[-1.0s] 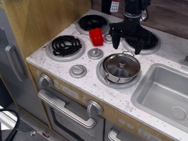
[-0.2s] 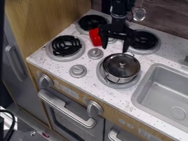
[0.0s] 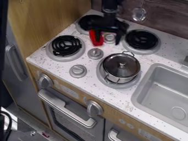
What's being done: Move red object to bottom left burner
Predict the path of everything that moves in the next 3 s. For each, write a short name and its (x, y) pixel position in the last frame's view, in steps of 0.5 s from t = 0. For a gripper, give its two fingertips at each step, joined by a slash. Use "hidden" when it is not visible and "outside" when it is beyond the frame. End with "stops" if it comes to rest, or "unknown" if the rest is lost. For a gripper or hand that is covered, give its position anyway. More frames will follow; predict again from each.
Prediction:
red toy pepper: (96, 37) (96, 37) (96, 37) (92, 29) (72, 25) (67, 34) (65, 39)
black robot gripper: (98, 42)/(117, 45) (88, 39)/(105, 39) (89, 46)/(105, 45) (84, 38)/(99, 39) (63, 33)/(77, 37) (58, 44)/(72, 47) (56, 50)/(70, 53)

